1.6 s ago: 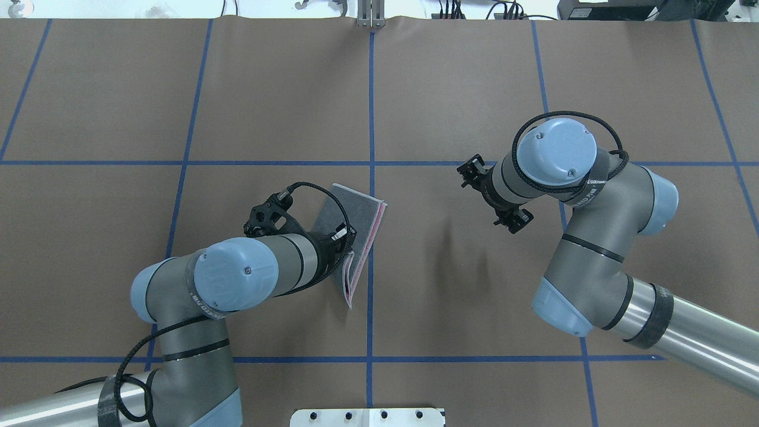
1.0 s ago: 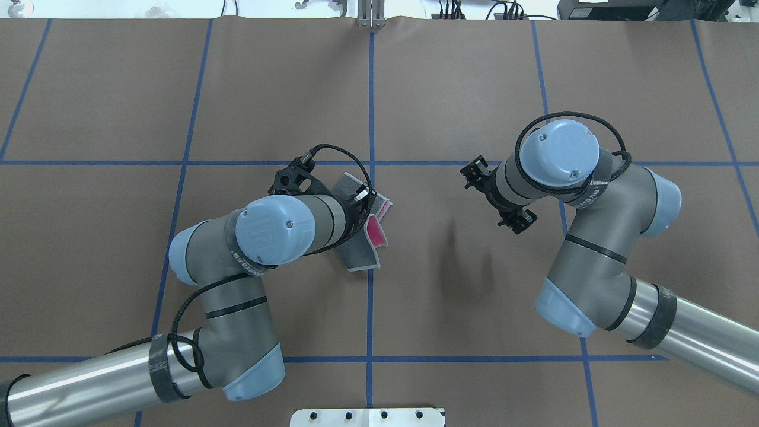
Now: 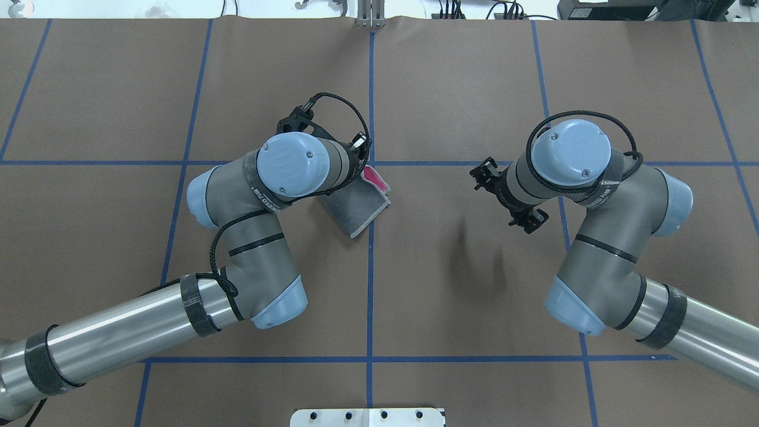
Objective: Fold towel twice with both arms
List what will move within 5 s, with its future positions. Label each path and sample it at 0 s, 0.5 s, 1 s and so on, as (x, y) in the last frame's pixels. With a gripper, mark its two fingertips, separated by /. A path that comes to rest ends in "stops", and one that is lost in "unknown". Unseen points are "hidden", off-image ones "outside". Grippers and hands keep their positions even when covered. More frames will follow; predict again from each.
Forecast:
robot's left gripper: (357, 165)/(357, 164) (350, 163)/(351, 162) (338, 162)/(356, 141) (327, 141)/(354, 105) (287, 134)/(314, 96) (277, 131)/(304, 94) (277, 131)/(304, 93) (275, 128)/(302, 90) stops
robot's right gripper: (480, 189)/(511, 221) (479, 189)/(511, 221) (476, 189)/(507, 221) (443, 176)/(473, 206) (395, 165)/(425, 195) (373, 160)/(404, 186) (363, 162)/(392, 182) (363, 170)/(388, 186) (366, 173)/(388, 187) (372, 177)/(385, 185) (375, 180)/(376, 180)

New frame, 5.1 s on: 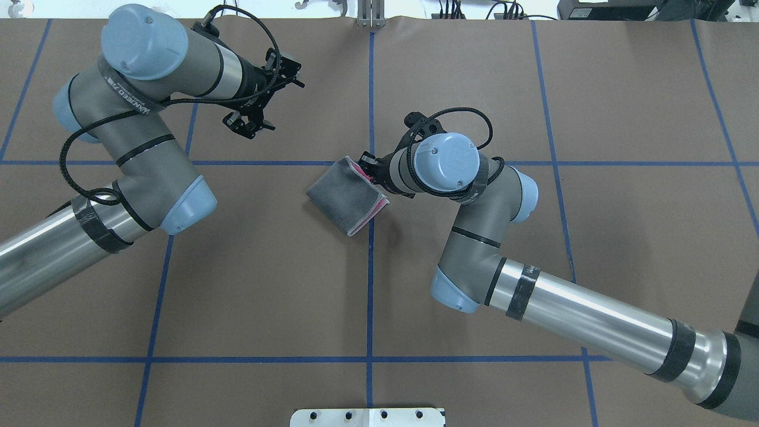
robot's left gripper: (273, 125)/(300, 86) (275, 123)/(302, 85) (276, 123)/(303, 84) (276, 124)/(303, 85) (276, 133)/(303, 96) (302, 162)/(330, 127) (333, 166)/(361, 132) (338, 173)/(365, 141) (329, 181)/(356, 151) (313, 189)/(339, 159) (311, 181)/(338, 150)
robot's right gripper: (375, 179)/(375, 180) (373, 179)/(373, 179) (383, 183)/(383, 183) (382, 182)/(385, 183) (375, 164)/(396, 179) (421, 135)/(444, 154) (463, 118)/(486, 139) (473, 115)/(496, 137) (475, 114)/(498, 136) stops

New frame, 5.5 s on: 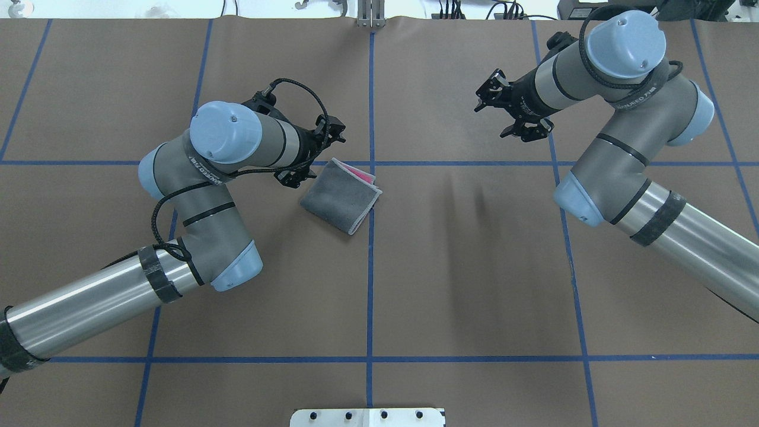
robot's left gripper: (315, 173)/(342, 140) (334, 161)/(361, 129) (338, 158)/(364, 126) (336, 154)/(362, 124) (328, 124)/(355, 91) (242, 88)/(274, 57) (96, 86)/(145, 81) outside outside outside outside
robot's right gripper: (479, 110)/(502, 133) (487, 111)/(510, 134) (495, 111)/(518, 135) (497, 112)/(520, 135) (508, 97)/(534, 125) (555, 84)/(590, 110) (625, 110)/(667, 116) (705, 148)/(747, 144) (737, 166)/outside (747, 173)/outside (753, 177)/outside

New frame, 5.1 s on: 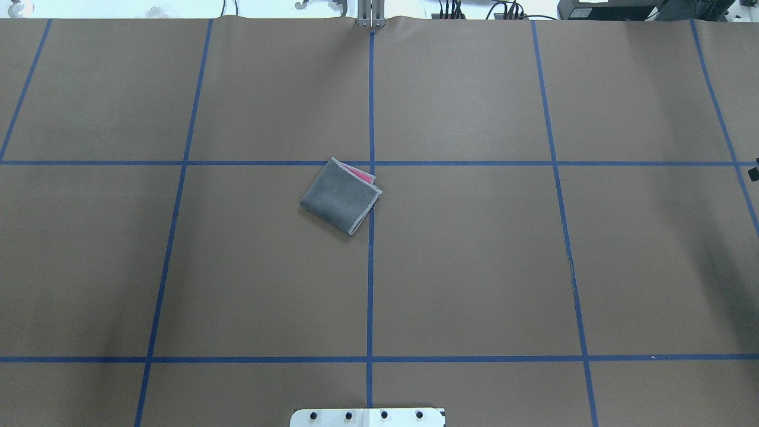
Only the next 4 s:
robot's right gripper: (754, 177)/outside outside outside outside outside outside stops

